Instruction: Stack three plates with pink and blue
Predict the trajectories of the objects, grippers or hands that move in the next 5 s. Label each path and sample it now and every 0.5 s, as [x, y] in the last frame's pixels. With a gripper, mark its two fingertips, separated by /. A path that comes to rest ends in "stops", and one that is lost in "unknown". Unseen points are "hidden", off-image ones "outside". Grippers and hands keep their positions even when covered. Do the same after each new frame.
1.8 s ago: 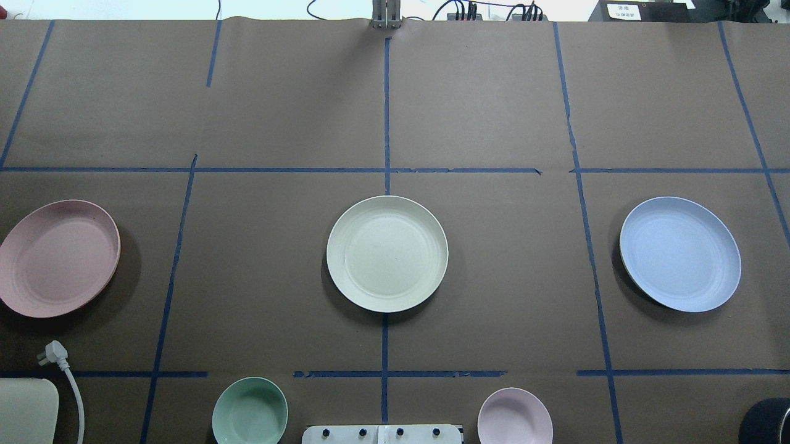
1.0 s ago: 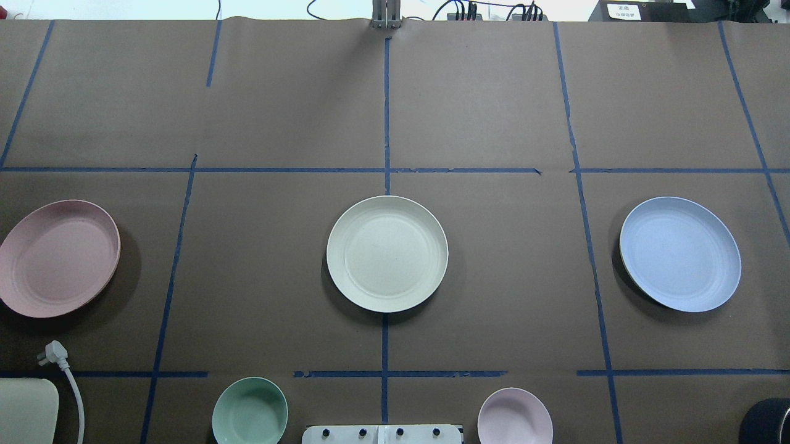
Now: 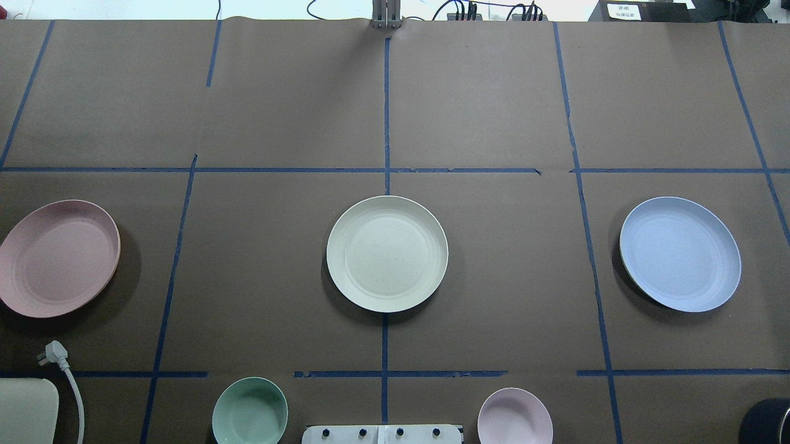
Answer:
pink plate: [58, 258] [58, 258] [58, 258] [58, 258] [58, 258] [58, 258] [58, 258] [62, 261] [54, 247] [73, 214] [177, 190]
robot's left gripper: outside outside outside outside outside/[7, 248] outside/[13, 257] outside/[12, 261] [1, 264]/[4, 264] outside outside [106, 203]/[107, 202]

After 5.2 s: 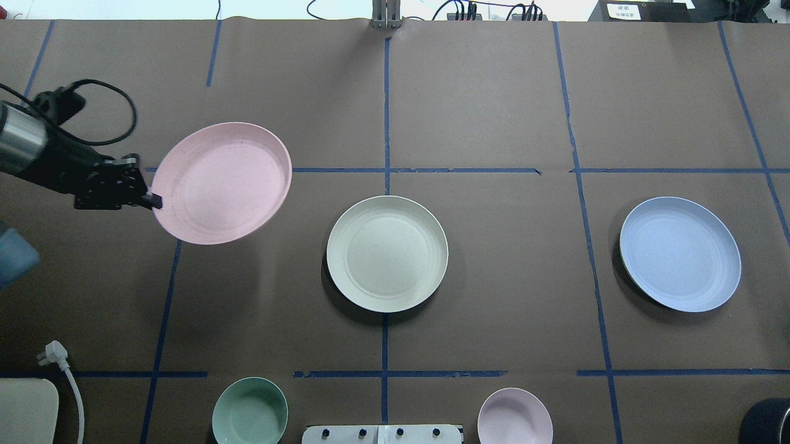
pink plate: [222, 183] [342, 208] [374, 238] [383, 247] stops
blue plate: [680, 254] [680, 254] [680, 254] [680, 254] [680, 254] [680, 254] [680, 254] [680, 254] [684, 253] [673, 242] [639, 226]
robot's left gripper: [160, 206]/[162, 205] [285, 234]/[287, 233] [314, 263]/[316, 262] [325, 271]/[327, 269] [316, 274]/[338, 262] [282, 268]/[325, 242] [248, 259]/[295, 230] [233, 257]/[280, 228] [229, 254]/[276, 224] [220, 251]/[267, 221] [169, 236]/[219, 216]
robot's right gripper: outside outside outside [755, 178]/outside [730, 199]/[774, 209] [714, 223]/[758, 230] [714, 242]/[757, 247] [719, 249]/[758, 254] [730, 255]/[742, 256] [728, 248]/[732, 248] [702, 217]/[704, 218]

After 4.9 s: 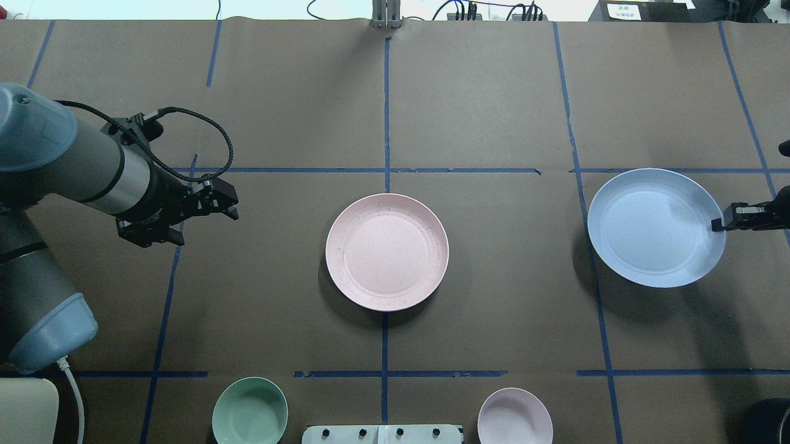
blue plate: [657, 228] [573, 217] [490, 206] [437, 205] [417, 217] [397, 229] [386, 238] [387, 244] [389, 250] stops
robot's left gripper: [185, 239]/[234, 216] [94, 220]/[147, 211] outside/[42, 209] outside outside outside outside outside outside outside outside
robot's right gripper: [712, 226]/[714, 226] [648, 172]/[650, 173] [556, 174]/[558, 175] [467, 225]/[469, 225] [434, 233]/[436, 234] [441, 233]/[444, 234] [446, 234]/[450, 234] [447, 214]/[480, 221] [538, 172]/[585, 172] [678, 159]/[724, 152] [789, 182]/outside

